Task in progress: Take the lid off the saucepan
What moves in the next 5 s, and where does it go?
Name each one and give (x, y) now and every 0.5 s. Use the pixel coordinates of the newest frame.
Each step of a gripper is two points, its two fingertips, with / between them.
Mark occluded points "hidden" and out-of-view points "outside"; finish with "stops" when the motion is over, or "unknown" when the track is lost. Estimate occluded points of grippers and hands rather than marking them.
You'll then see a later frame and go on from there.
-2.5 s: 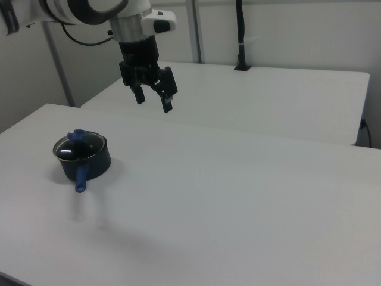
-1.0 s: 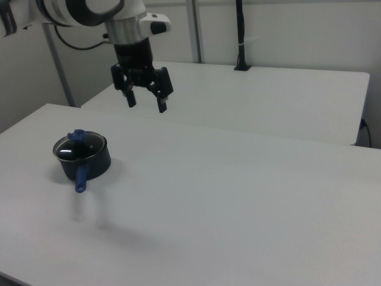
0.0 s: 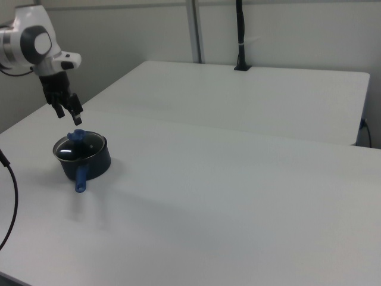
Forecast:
glass lid with blue knob: (79, 145) (78, 145) (77, 145) (76, 145) (77, 145) (74, 147) (73, 147) (74, 147) (74, 150) (74, 153) (74, 154)
gripper: (79, 124)/(63, 117) (79, 131)/(66, 122) (80, 137)/(67, 129) (82, 141)/(69, 133) (80, 141)/(71, 136) (73, 140)/(72, 139) (74, 140)/(73, 140) (75, 139)/(75, 139) (75, 135)/(75, 135) (77, 136)/(72, 133) (74, 132)/(65, 125)

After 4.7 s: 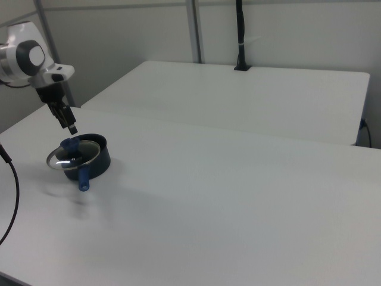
glass lid with blue knob: (74, 154) (74, 154) (74, 154) (74, 154) (74, 154) (74, 153) (76, 150) (87, 141) (97, 132) (118, 154) (140, 178)
gripper: (75, 134)/(67, 129) (72, 132)/(65, 125) (60, 140)/(62, 131) (60, 147)/(62, 137) (64, 149)/(68, 138) (71, 152)/(73, 142) (73, 153)/(74, 147) (74, 149)/(75, 143) (97, 134)/(94, 130) (132, 144)/(123, 142) (163, 182)/(151, 179)

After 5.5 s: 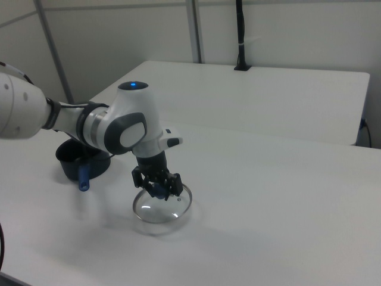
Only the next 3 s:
glass lid with blue knob: (163, 202) (164, 205) (166, 208) stops
gripper: (169, 202)/(156, 199) (175, 209)/(160, 205) (180, 203)/(155, 197) (163, 161)/(141, 153) (134, 114)/(112, 106) (138, 106)/(112, 99) (144, 101)/(117, 97)

